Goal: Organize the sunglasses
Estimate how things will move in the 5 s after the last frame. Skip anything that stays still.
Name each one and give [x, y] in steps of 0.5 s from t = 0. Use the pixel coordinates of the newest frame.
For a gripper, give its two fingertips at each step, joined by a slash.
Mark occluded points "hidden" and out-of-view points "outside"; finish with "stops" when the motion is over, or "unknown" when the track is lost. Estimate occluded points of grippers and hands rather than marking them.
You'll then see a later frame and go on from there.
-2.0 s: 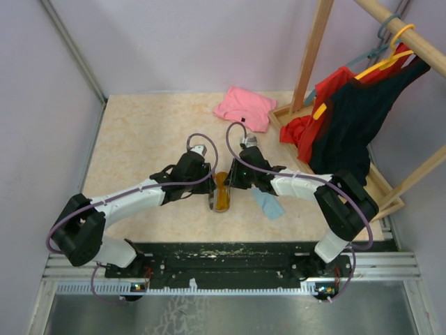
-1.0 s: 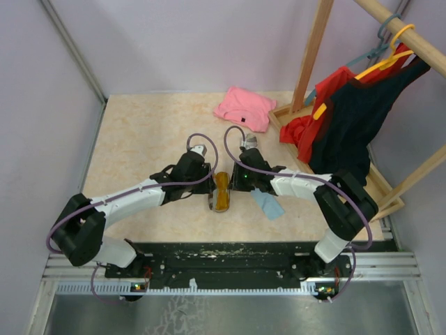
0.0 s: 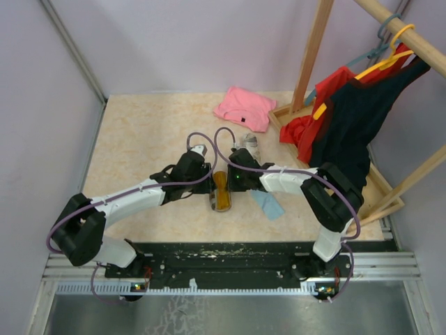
robot's right gripper: [226, 189]/[230, 189] [227, 186]/[230, 186] [226, 184]/[232, 184] [223, 188]/[228, 188] [224, 188]/[228, 188] [226, 183]/[231, 183] [234, 185]/[239, 185] [237, 179]/[242, 179] [239, 175]/[244, 175] [229, 165]/[235, 165] [224, 168]/[229, 167]

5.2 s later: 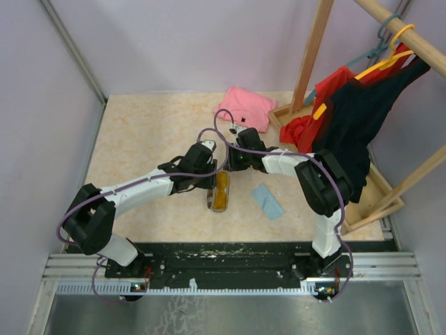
robot's left gripper: [209, 182]/[216, 183] [209, 182]/[216, 183] [210, 182]/[217, 183] [210, 182]/[218, 184] [211, 184]/[219, 185] [209, 190]/[216, 192] [210, 190]/[217, 192] [213, 189]/[219, 190] [217, 189]/[221, 189] [220, 195]/[224, 196] [213, 184]/[219, 185]
robot's right gripper: [224, 168]/[229, 167] [224, 172]/[229, 171] [229, 168]/[235, 166] [239, 179]/[245, 179] [233, 193]/[238, 193] [229, 194]/[233, 195] [229, 195]/[232, 196] [229, 195]/[232, 196] [229, 195]/[232, 196] [229, 195]/[232, 196] [234, 185]/[238, 185]

